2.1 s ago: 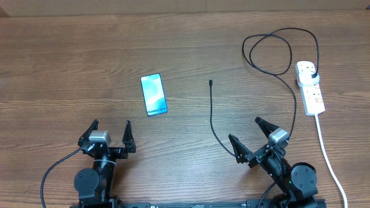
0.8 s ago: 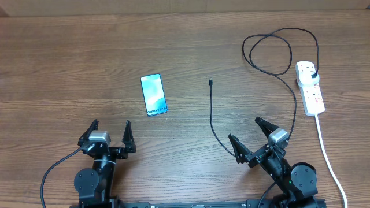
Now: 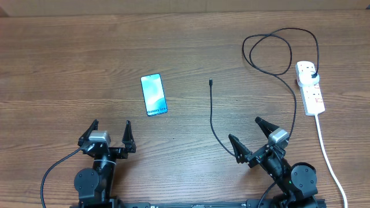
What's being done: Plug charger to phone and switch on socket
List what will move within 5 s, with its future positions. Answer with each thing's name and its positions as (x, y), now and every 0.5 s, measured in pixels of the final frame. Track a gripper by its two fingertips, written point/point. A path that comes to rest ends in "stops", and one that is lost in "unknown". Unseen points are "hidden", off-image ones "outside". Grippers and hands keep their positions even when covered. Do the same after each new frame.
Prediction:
robot's left gripper: (98, 122)/(128, 122) (103, 121)/(132, 123) (106, 121)/(136, 126) (105, 110)/(135, 111) (128, 93)/(160, 100) (139, 92)/(168, 98) (141, 104)/(169, 101) (140, 97)/(168, 92) (144, 101)/(170, 97) stops

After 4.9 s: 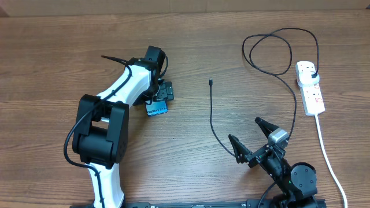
blue-screen Galaxy phone: (154, 95) (153, 95) (153, 95) (153, 95) (155, 96) (158, 91) (163, 85) (165, 85) (166, 84) stops
robot's left gripper: (142, 102)/(167, 98) (143, 102)/(165, 98) (144, 102)/(165, 98) (145, 102)/(164, 97) (148, 103)/(166, 98) (152, 95)/(171, 89) (161, 93)/(179, 85) (165, 93)/(182, 83) (165, 94)/(183, 83) (167, 94)/(184, 82) (168, 92)/(185, 80)
robot's right gripper: (232, 135)/(256, 119) (232, 135)/(256, 119) (232, 135)/(256, 119) (232, 135)/(256, 119) (232, 135)/(256, 119) (232, 135)/(256, 119) (229, 141)/(239, 130) (221, 137)/(233, 131) (182, 102)/(201, 102) (174, 90)/(190, 93) (178, 90)/(185, 92)

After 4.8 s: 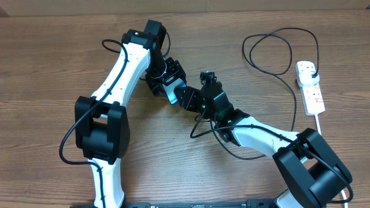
blue-screen Galaxy phone: (168, 84) (170, 84) (172, 84) (195, 76) (210, 65) (186, 72) (183, 75) (182, 73) stops
robot's left gripper: (168, 93)/(185, 81) (168, 92)/(185, 80) (167, 88)/(189, 72) (152, 66)/(179, 56) (178, 77)/(189, 71) (191, 77)/(192, 67) (193, 71)/(192, 63) (195, 72)/(194, 68) (195, 72)/(193, 68) (193, 72)/(191, 66) (190, 70)/(189, 67)
robot's right gripper: (177, 90)/(186, 93) (179, 90)/(182, 92) (184, 91)/(184, 91) (219, 82)/(219, 82) (218, 74)/(218, 74) (198, 81)/(198, 81) (194, 83)/(194, 83) (194, 81)/(194, 81) stops

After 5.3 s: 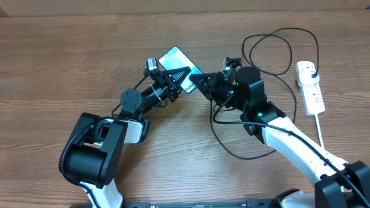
blue-screen Galaxy phone: (181, 70) (178, 71) (181, 81) (186, 81) (187, 81) (187, 79) (185, 76) (171, 68) (170, 67) (166, 65) (166, 65)
robot's left gripper: (189, 69)/(189, 68) (178, 65)/(177, 65) (187, 82)/(187, 81) (195, 78)/(195, 78) (195, 81)/(195, 80) (195, 79)/(195, 78) (192, 75)/(192, 75) (177, 68)/(177, 67) (175, 67)/(175, 66) stops
robot's right gripper: (195, 79)/(195, 79) (203, 74)/(215, 87) (234, 93)/(256, 102) (238, 110)/(263, 119) (239, 113)/(264, 121) (224, 107)/(248, 107) (212, 102)/(230, 99) (207, 102)/(223, 99) (204, 91)/(219, 88) (204, 84)/(212, 82) (207, 84)/(213, 83)

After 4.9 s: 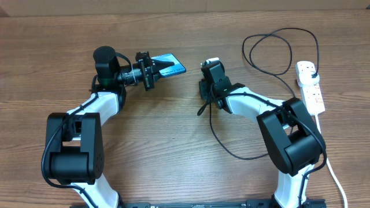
blue-screen Galaxy phone: (166, 65) (166, 65) (166, 65) (167, 63) (178, 66) (189, 68) (189, 68) (186, 66) stops
black charger cable plug: hidden hidden hidden (205, 102) (210, 111) (214, 113) (203, 111) (197, 104) (194, 98) (193, 95) (193, 93)
robot's left gripper: (174, 65)/(174, 65) (174, 65)/(174, 65) (174, 65)/(174, 65) (173, 64)/(173, 63) (185, 67)/(185, 67) (197, 71)/(197, 71) (196, 72)/(196, 71) (191, 68)/(191, 68) stops
robot's right gripper: (207, 84)/(213, 83) (211, 84)/(211, 84) (212, 92)/(212, 92) (207, 98)/(207, 98) (211, 112)/(211, 112) (219, 122)/(219, 122) (207, 113)/(207, 113) (199, 105)/(199, 105) (196, 99)/(196, 99) stops

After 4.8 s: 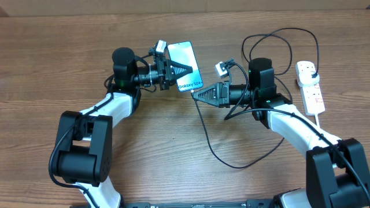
blue-screen Galaxy phone: (186, 66) (186, 66) (185, 66) (184, 65) (184, 63) (184, 62) (181, 61) (177, 59) (174, 58) (178, 56) (181, 57)
black charger cable plug: (193, 94) (193, 93) (193, 93) (193, 92) (193, 90) (193, 89) (193, 87) (193, 85) stops
robot's left gripper: (192, 70)/(192, 70) (192, 70)/(192, 70) (192, 70)/(192, 69) (191, 69)/(191, 68) (191, 66)/(191, 66) (191, 65)/(191, 65) (191, 63)/(191, 63) (190, 64)/(190, 64) (182, 60)/(182, 60) (186, 59)/(186, 58) (189, 59)/(189, 59)
robot's right gripper: (195, 96)/(195, 96) (195, 96)/(195, 96) (195, 95)/(195, 95) (195, 93)/(195, 93) (195, 91)/(195, 91) (195, 88)/(195, 88) (195, 87)/(195, 87) (195, 86)/(195, 86) stops

